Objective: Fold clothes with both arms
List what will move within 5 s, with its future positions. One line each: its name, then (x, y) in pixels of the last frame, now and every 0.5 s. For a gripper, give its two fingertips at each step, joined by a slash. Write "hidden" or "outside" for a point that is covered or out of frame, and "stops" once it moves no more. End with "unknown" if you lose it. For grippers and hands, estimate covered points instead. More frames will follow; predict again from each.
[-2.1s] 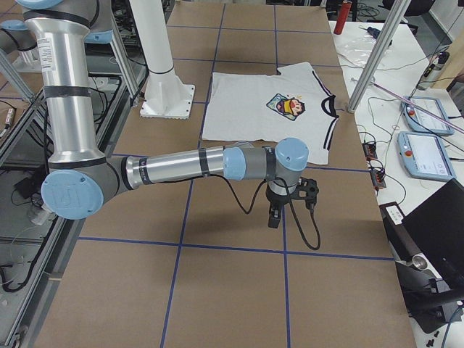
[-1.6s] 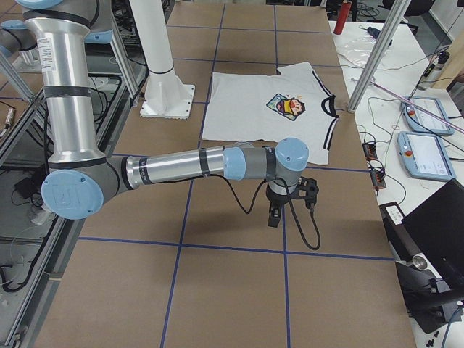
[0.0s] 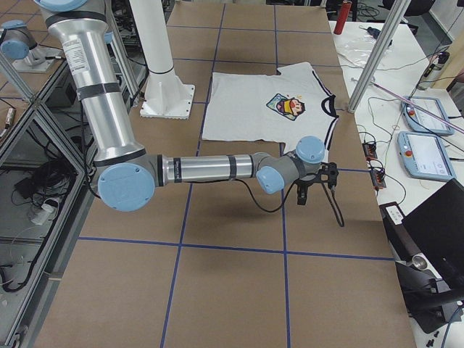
robot's right gripper: (301, 180)/(300, 201) (320, 155)/(319, 174) (326, 153)/(324, 169) (326, 155)/(324, 170) (327, 158)/(325, 168) (326, 160)/(325, 167) (327, 160)/(327, 160) (326, 134)/(326, 134) (321, 122)/(321, 123) (321, 126)/(321, 126) (323, 119)/(321, 126)

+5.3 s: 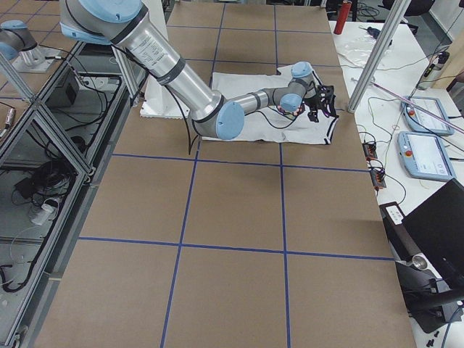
robot's left gripper: outside (282, 8)/(280, 13) (288, 33)/(288, 37) (297, 48)/(298, 53) (303, 57)/(303, 61) (304, 61)/(305, 64) (304, 62)/(305, 65) (306, 64)/(306, 64) (309, 64)/(309, 64) (307, 78)/(307, 78) (313, 82)/(313, 82)
robot's right gripper: (320, 111)/(317, 122) (310, 105)/(306, 121) (294, 112)/(288, 130) (287, 116)/(281, 134) (286, 116)/(281, 135) (287, 116)/(281, 135) (287, 116)/(281, 134) (287, 116)/(281, 135) stops

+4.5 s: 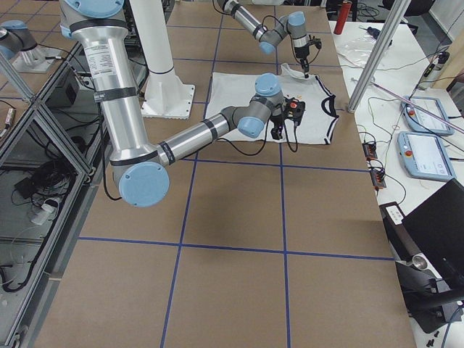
robot's left gripper: (307, 78)/(307, 78) (313, 82)/(313, 82) (310, 81)/(312, 84) (297, 73)/(298, 76) (279, 61)/(279, 63) (265, 56)/(265, 57) (260, 54)/(260, 56) stops
robot's right gripper: (287, 119)/(281, 137) (287, 120)/(281, 138) (288, 120)/(282, 138) (280, 116)/(272, 132) (259, 114)/(249, 129) (234, 118)/(221, 130) (220, 122)/(205, 132) (211, 131)/(196, 138) (204, 131)/(191, 138) (205, 133)/(193, 139) (205, 135)/(195, 140)

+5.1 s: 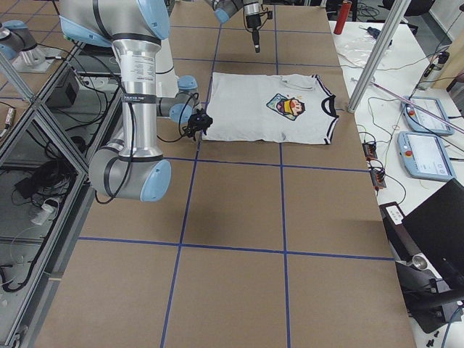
robot's left gripper: (259, 52)/(258, 53) (258, 52)/(258, 54) (258, 52)/(258, 54) (256, 53)/(256, 55) (238, 64)/(240, 67) (225, 68)/(228, 72) (215, 71)/(218, 75) (214, 72)/(216, 76) (214, 73)/(215, 76) (213, 74)/(213, 74) (208, 68)/(208, 69)
robot's right gripper: (205, 135)/(195, 140) (203, 136)/(199, 138) (203, 135)/(203, 135) (205, 132)/(205, 132) (202, 129)/(202, 129) (202, 129)/(202, 129) (202, 129)/(202, 129) (202, 128)/(202, 128) (202, 128)/(202, 128) (203, 128)/(202, 128) (197, 124)/(197, 124)

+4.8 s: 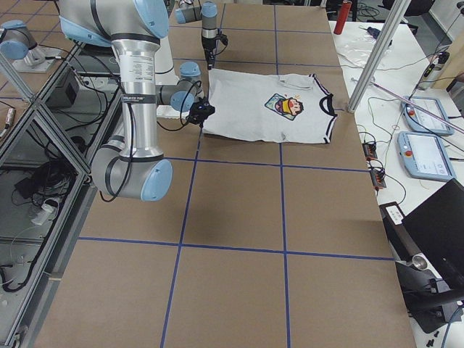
white printed T-shirt: (269, 107) (266, 106) (263, 105) (265, 106) (273, 107) (280, 108) stops
robot's left gripper: (210, 70)/(210, 70) (205, 65)/(205, 65) (202, 56)/(202, 56) (233, 55)/(233, 55) (263, 57)/(263, 57) (279, 61)/(279, 62) (289, 69)/(289, 69) (291, 71)/(291, 71) (292, 69)/(294, 72) stops
robot's right gripper: (201, 127)/(201, 127) (188, 119)/(188, 119) (190, 113)/(190, 113) (222, 109)/(222, 109) (260, 116)/(260, 116) (295, 121)/(294, 121) (305, 132)/(305, 132) (306, 138)/(306, 138) (310, 137)/(304, 142) (305, 127)/(294, 139) (274, 125)/(261, 135)

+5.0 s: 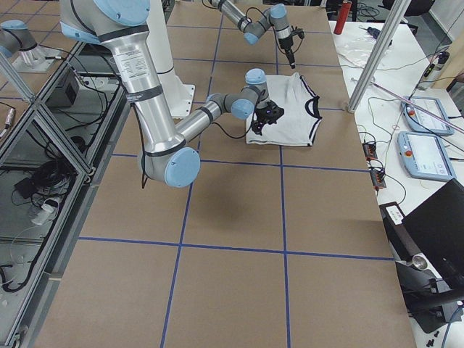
white printed T-shirt: (283, 110) (283, 110) (281, 111) (274, 114) (267, 116) (256, 119) (239, 122) (225, 125) stops
robot's left gripper: (292, 66)/(294, 69) (292, 66)/(293, 69) (292, 66)/(294, 68) (292, 65)/(294, 68) (291, 64)/(293, 67) (276, 61)/(278, 63) (256, 63)/(260, 64) (238, 72)/(243, 74) (233, 77)/(237, 80) (230, 81)/(234, 83) (231, 82)/(233, 84)
robot's right gripper: (275, 124)/(262, 135) (261, 131)/(248, 140) (258, 135)/(248, 142) (252, 140)/(251, 140) (242, 136)/(241, 136) (201, 122)/(201, 122) (175, 112)/(170, 114) (211, 109)/(195, 116) (247, 111)/(231, 121) (251, 115)/(236, 125) (252, 118)/(237, 128)

